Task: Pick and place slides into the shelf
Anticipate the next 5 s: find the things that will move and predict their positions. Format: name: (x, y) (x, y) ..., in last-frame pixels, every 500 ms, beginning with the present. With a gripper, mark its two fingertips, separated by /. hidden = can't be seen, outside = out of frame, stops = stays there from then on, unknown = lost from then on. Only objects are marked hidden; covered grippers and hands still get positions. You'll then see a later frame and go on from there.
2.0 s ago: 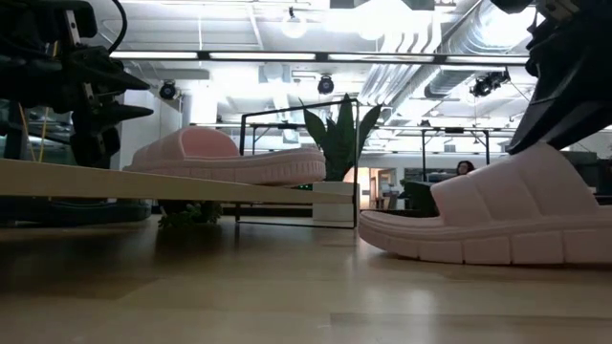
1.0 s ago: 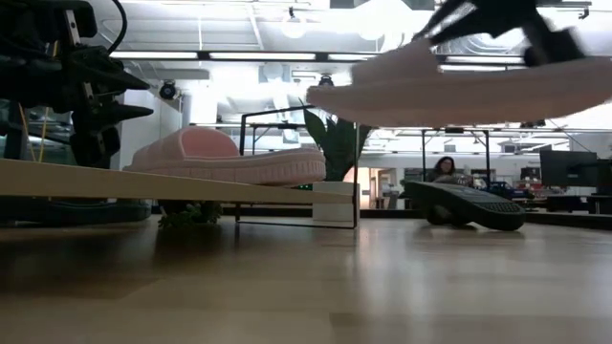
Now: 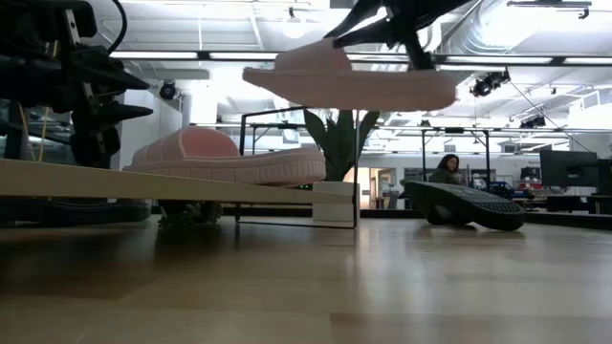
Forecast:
pink slide sandal: (348, 82) (317, 110) (298, 133) (281, 143) (278, 153) (280, 157) (283, 163) (284, 167) stops
robot's left gripper: (151, 110)/(147, 89) (151, 110)/(147, 89) (151, 110)/(147, 89) (149, 108)/(146, 87) (147, 105)/(142, 84) (147, 105)/(142, 83) (147, 105)/(142, 83) (147, 105)/(142, 83) (144, 102)/(138, 80) (139, 102)/(133, 79) (125, 134)/(121, 111)
robot's right gripper: (325, 45)/(325, 45) (294, 75)/(294, 75) (281, 101)/(281, 101) (255, 108)/(255, 108) (255, 120)/(255, 120) (258, 127)/(258, 127) (259, 124)/(266, 136) (267, 135)/(275, 148) (270, 125)/(281, 136) (296, 122)/(309, 135) (338, 116)/(354, 130)

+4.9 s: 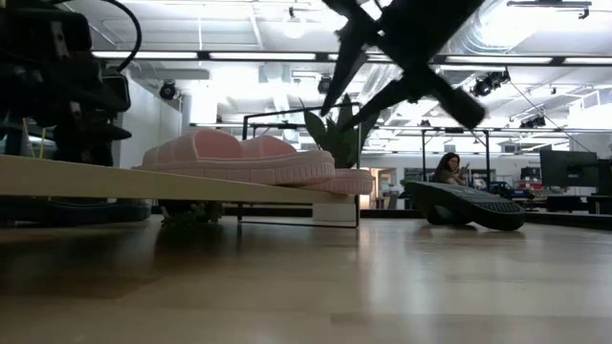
robot's left gripper: (128, 134)/(124, 111) (125, 134)/(121, 110) (106, 132)/(106, 114) (111, 156)/(115, 147) (119, 162)/(124, 154) (116, 158)/(120, 149) stops
robot's right gripper: (324, 117)/(339, 131) (350, 115)/(377, 137) (348, 112)/(377, 136) (379, 133)/(409, 152) (392, 152)/(422, 166) (377, 167)/(407, 177) (380, 179)/(409, 187) (370, 179)/(398, 188) (381, 178)/(410, 187) (375, 175)/(403, 184) (373, 174)/(400, 183)

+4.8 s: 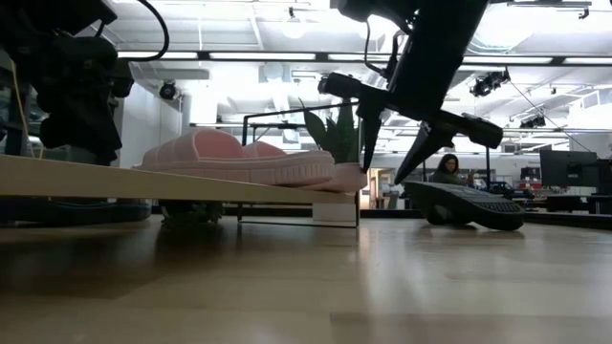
robot's left gripper: (116, 158)/(119, 149) (112, 158)/(116, 147) (112, 166)/(115, 157) (113, 170)/(117, 161) (118, 179)/(122, 172) (129, 181)/(133, 174) (132, 180)/(137, 172) (77, 189)/(81, 183) (106, 128)/(110, 122) (107, 105)/(112, 99) (95, 96)/(96, 90)
robot's right gripper: (366, 172)/(393, 182) (371, 175)/(401, 187) (346, 166)/(377, 182) (360, 169)/(394, 185) (371, 166)/(407, 184) (384, 157)/(421, 180) (393, 153)/(429, 178) (413, 99)/(438, 113) (438, 94)/(460, 102) (443, 81)/(463, 88) (434, 85)/(452, 91)

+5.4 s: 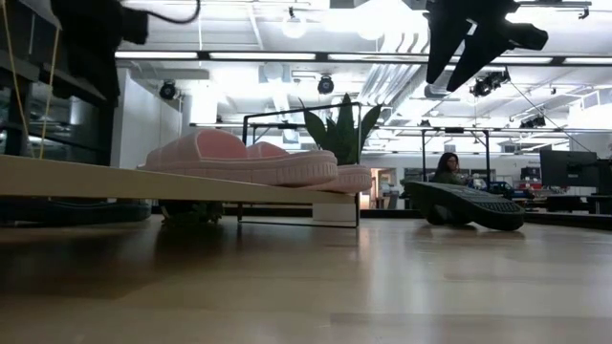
robot's left gripper: (116, 102)/(117, 96) (147, 124)/(149, 116) (141, 156)/(140, 148) (129, 171)/(130, 168) (113, 166)/(116, 162) (107, 105)/(113, 102) (129, 103)/(143, 94) (128, 95)/(140, 81) (140, 90)/(151, 75) (148, 92)/(158, 76) (121, 129)/(136, 117)
robot's right gripper: (432, 84)/(449, 91) (424, 80)/(442, 88) (424, 80)/(441, 87) (422, 79)/(439, 86) (422, 79)/(439, 87) (424, 80)/(440, 86) (427, 82)/(442, 88) (435, 77)/(448, 85) (439, 77)/(452, 86) (445, 69)/(451, 81) (461, 69)/(462, 82)

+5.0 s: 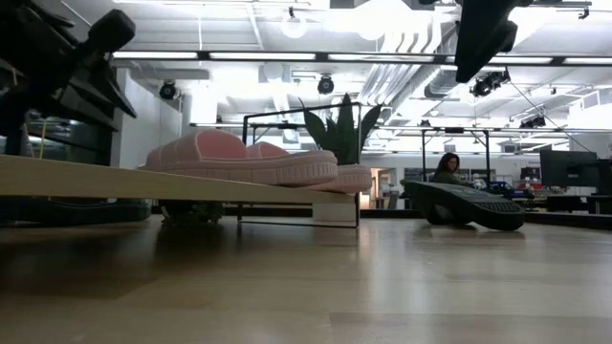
robot's left gripper: (121, 129)/(136, 117) (98, 151)/(114, 144) (82, 182)/(101, 178) (78, 182)/(97, 179) (78, 183)/(97, 181) (75, 188)/(94, 187) (91, 181)/(108, 182) (92, 181)/(108, 183) (98, 184)/(114, 186) (99, 183)/(114, 185) (106, 184)/(122, 185)
robot's right gripper: (461, 69)/(462, 82) (462, 74)/(464, 86) (459, 76)/(465, 87) (459, 76)/(466, 88) (450, 78)/(458, 88) (445, 78)/(455, 88) (442, 78)/(453, 88) (439, 78)/(450, 88) (428, 80)/(441, 88) (426, 85)/(440, 92) (423, 88)/(438, 95)

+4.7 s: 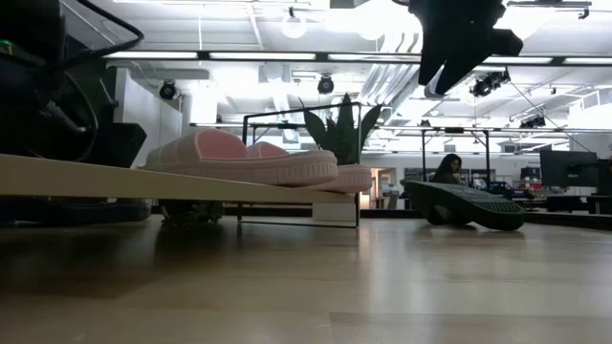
robot's left gripper: (106, 179)/(121, 181) (110, 187)/(126, 188) (100, 191)/(116, 191) (100, 191)/(117, 190) (96, 192)/(114, 190) (97, 179)/(116, 175) (120, 153)/(135, 143) (122, 106)/(130, 92) (101, 49)/(103, 35) (124, 6)/outside (174, 34)/(175, 26)
robot's right gripper: (424, 86)/(438, 94) (423, 88)/(438, 95) (423, 88)/(438, 95) (422, 88)/(437, 95) (422, 88)/(437, 95) (421, 88)/(434, 94) (416, 86)/(427, 91) (408, 82)/(420, 88) (393, 74)/(406, 82) (391, 75)/(404, 83) (389, 79)/(402, 86)

